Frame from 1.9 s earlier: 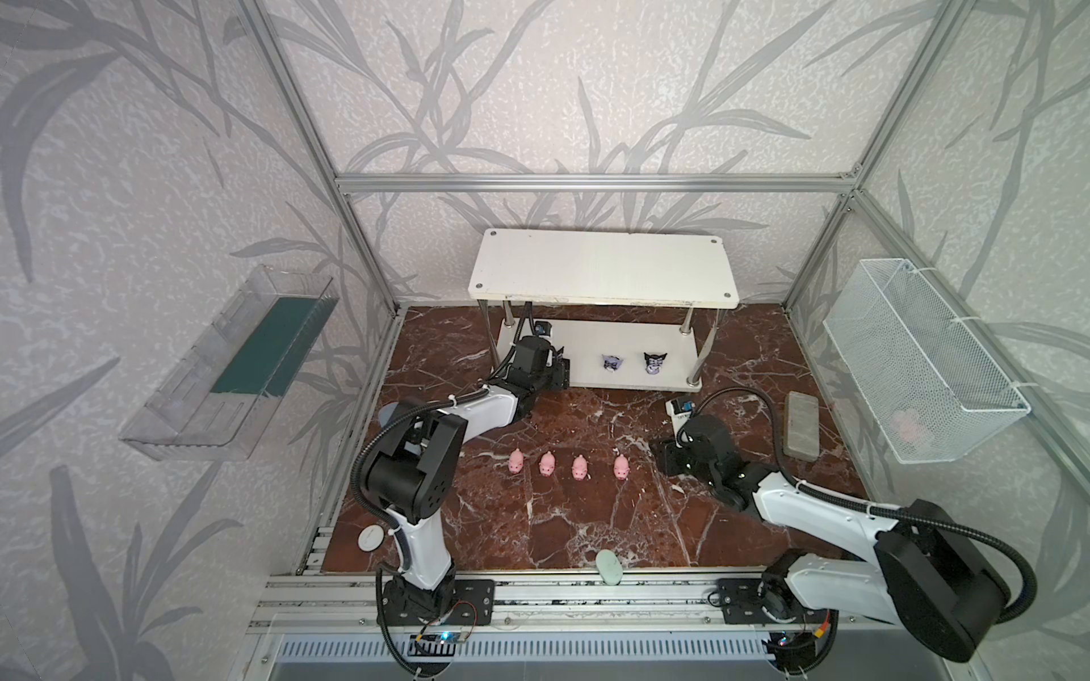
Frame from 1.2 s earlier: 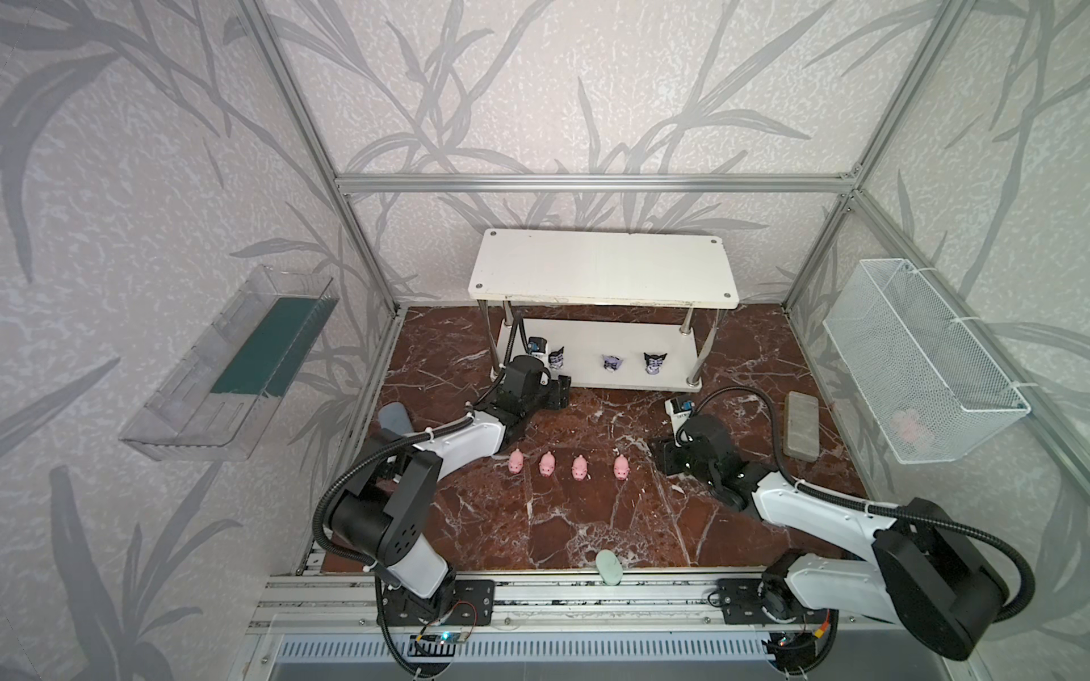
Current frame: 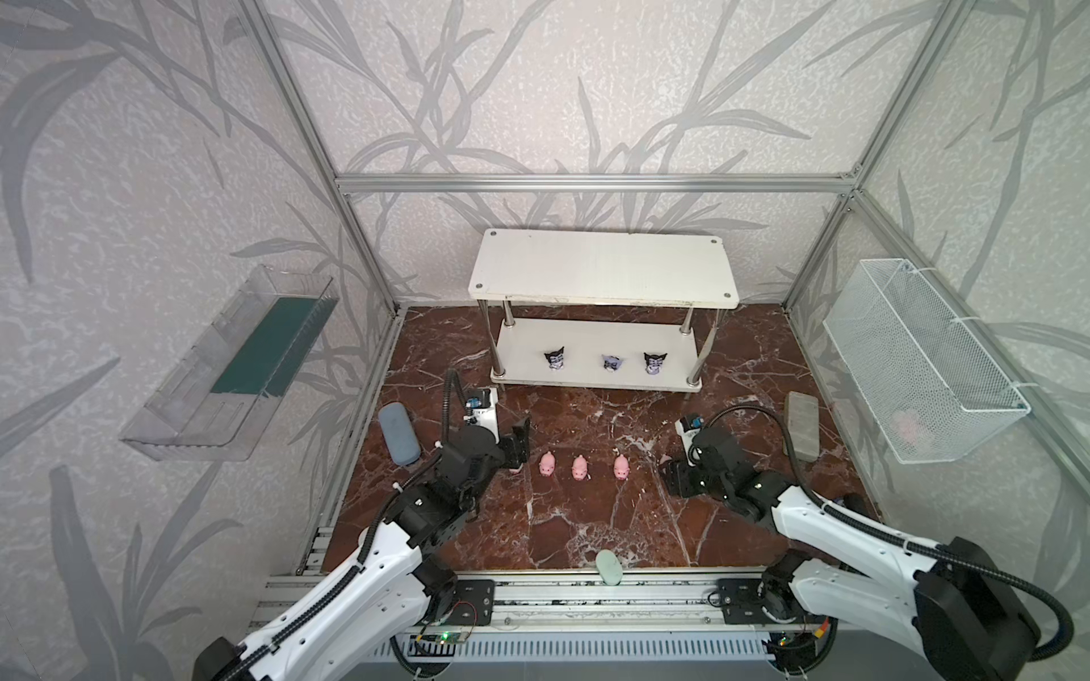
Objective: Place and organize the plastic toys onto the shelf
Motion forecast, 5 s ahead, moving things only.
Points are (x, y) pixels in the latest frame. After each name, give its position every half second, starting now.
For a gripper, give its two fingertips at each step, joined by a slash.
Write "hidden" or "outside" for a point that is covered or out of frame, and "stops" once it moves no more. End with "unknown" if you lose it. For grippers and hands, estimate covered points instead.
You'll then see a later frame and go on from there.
pink toy pig: hidden hidden hidden hidden (696, 403) hidden hidden hidden hidden hidden (697, 272)
robot's right gripper: (659, 469)/(687, 463) (655, 471)/(681, 466) (658, 469)/(673, 466) (667, 466)/(680, 463) (689, 411)/(705, 409) (678, 320)/(697, 316) (677, 262)/(696, 260) (688, 271)/(705, 271) (687, 272)/(706, 272) (681, 270)/(708, 269) (703, 262)/(737, 257)

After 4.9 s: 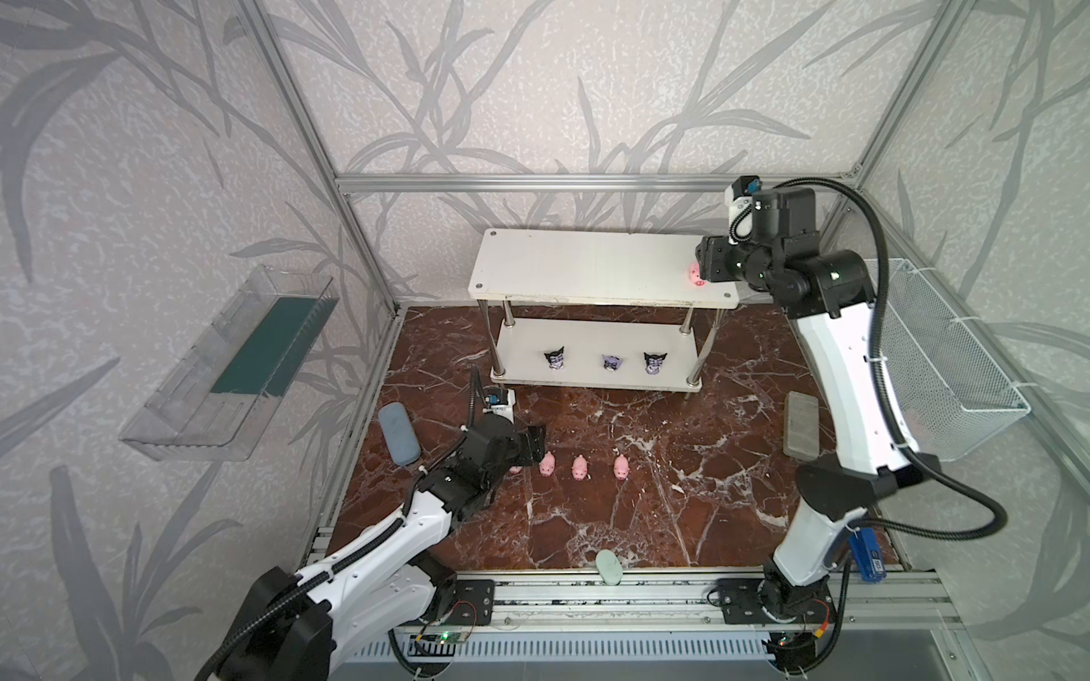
pink toy pig: (622, 466) (622, 466) (622, 466) hidden hidden hidden hidden hidden (644, 359) hidden hidden
robot's right gripper: (694, 251)/(726, 249) (680, 391)/(708, 375) (626, 468)/(659, 453) (600, 469)/(628, 459) (604, 464)/(633, 460) (609, 468)/(631, 465) (612, 468)/(625, 466) (623, 454)/(637, 452) (634, 371)/(650, 368) (631, 295)/(648, 293) (644, 265)/(662, 264)

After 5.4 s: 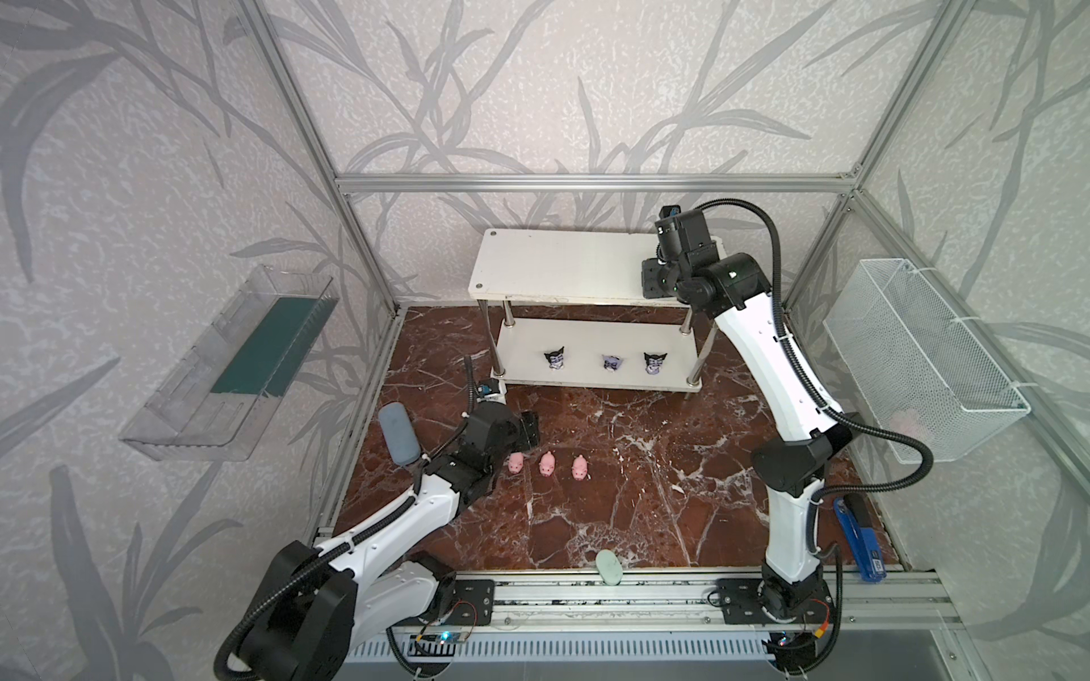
robot's right gripper: (650, 273)/(667, 272) (646, 269)/(663, 268) (643, 269)/(667, 268) (644, 248)/(675, 246) (674, 322)/(705, 312) (623, 464)/(650, 450) (566, 477)/(594, 465) (564, 484)/(590, 473) (566, 479)/(590, 469) (569, 472)/(589, 465) (571, 471)/(583, 467)

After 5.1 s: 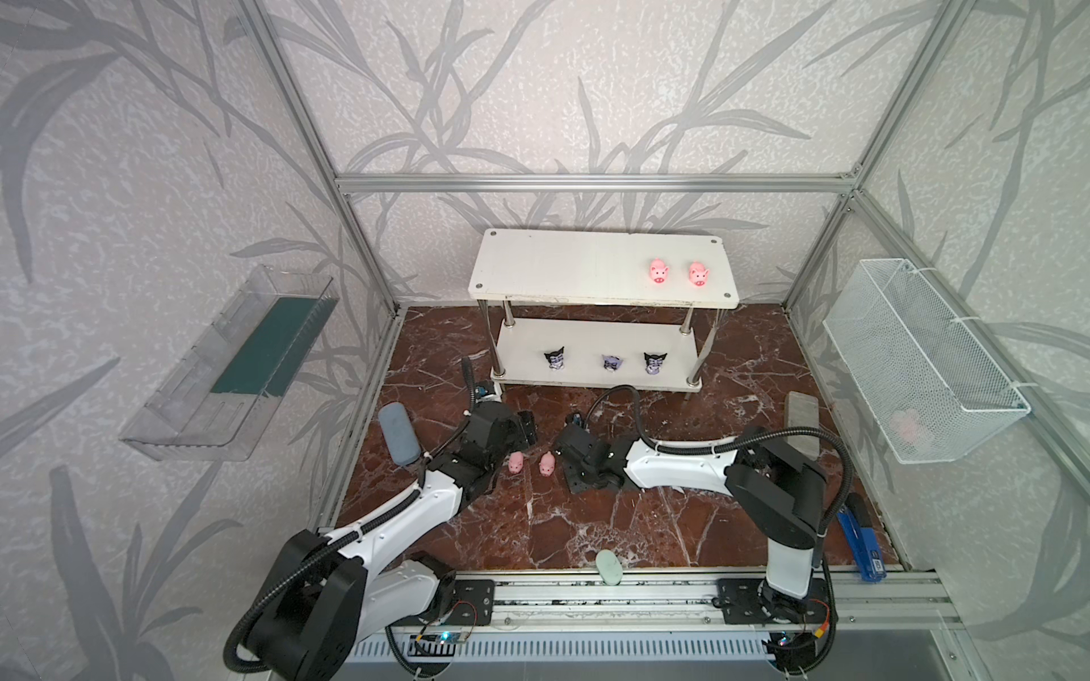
pink toy pig: hidden hidden (611, 330) hidden hidden hidden hidden hidden hidden (620, 271) (620, 271)
robot's right gripper: (572, 471)/(583, 467) (588, 445)/(600, 441) (602, 316)/(618, 311) (604, 275)/(618, 272) (613, 279)/(626, 277) (616, 276)/(630, 274) (612, 272)/(626, 270) (607, 271)/(627, 268) (601, 261)/(630, 258) (625, 248)/(657, 240) (656, 407)/(680, 394)

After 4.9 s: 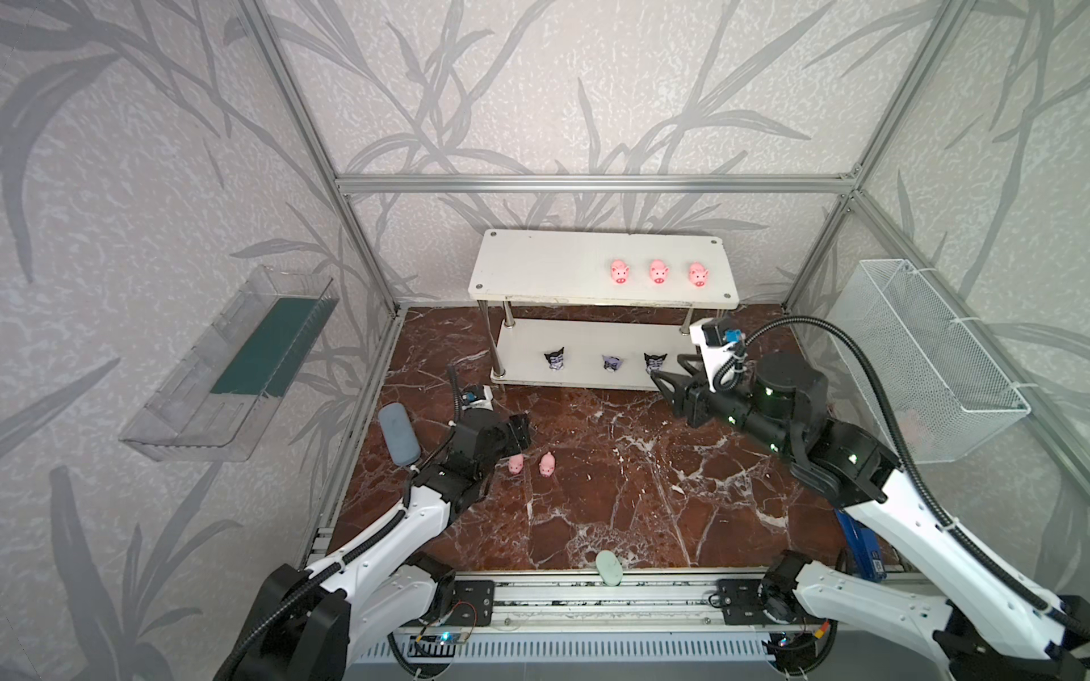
pink toy pig: (516, 461) hidden hidden hidden hidden hidden hidden hidden (523, 325) hidden hidden
robot's left gripper: (496, 425)/(526, 417) (498, 445)/(527, 438) (502, 463)/(532, 458) (506, 459)/(531, 455) (508, 459)/(531, 455) (508, 464)/(527, 461) (513, 462)/(525, 460) (520, 416)/(533, 413) (518, 346)/(532, 343) (547, 281)/(562, 280) (568, 266)/(583, 266)
robot's right gripper: (652, 370)/(677, 356) (641, 448)/(662, 439) (625, 454)/(644, 447) (623, 457)/(642, 451) (620, 460)/(639, 453) (619, 461)/(638, 454) stops

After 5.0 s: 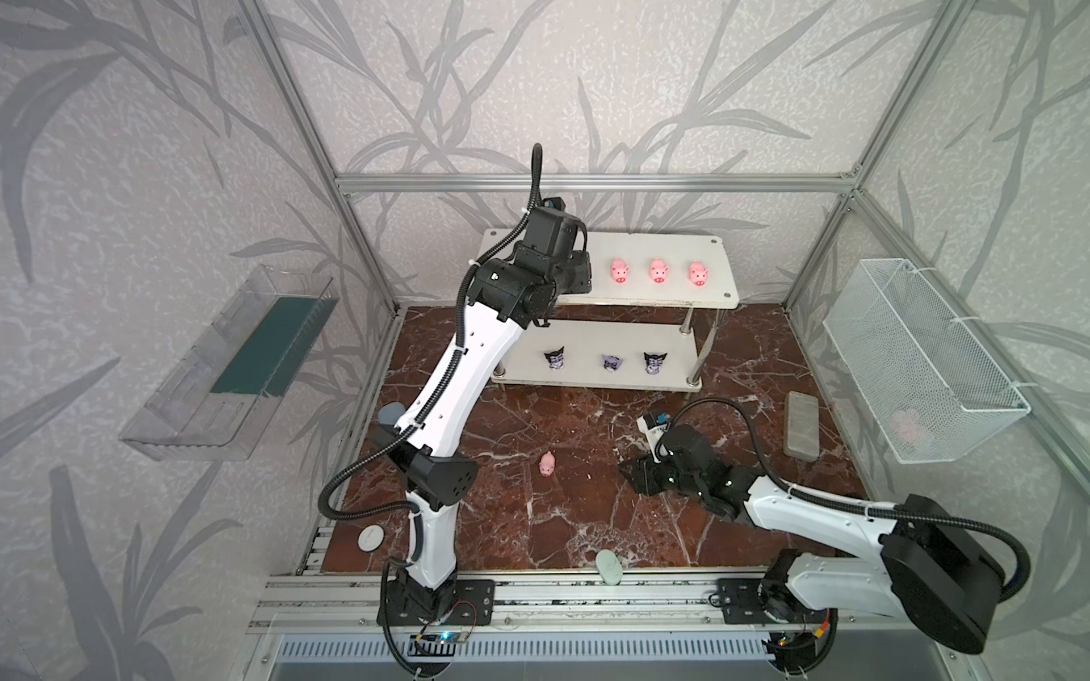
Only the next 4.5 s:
robot's left gripper: (568, 266)/(583, 266) (568, 264)/(582, 263) (563, 264)/(578, 263) (565, 262)/(581, 260) (562, 261)/(584, 258) (538, 236)/(565, 233) (501, 317)/(529, 314) (519, 438)/(547, 439) (530, 461)/(560, 463) (533, 468)/(562, 469)

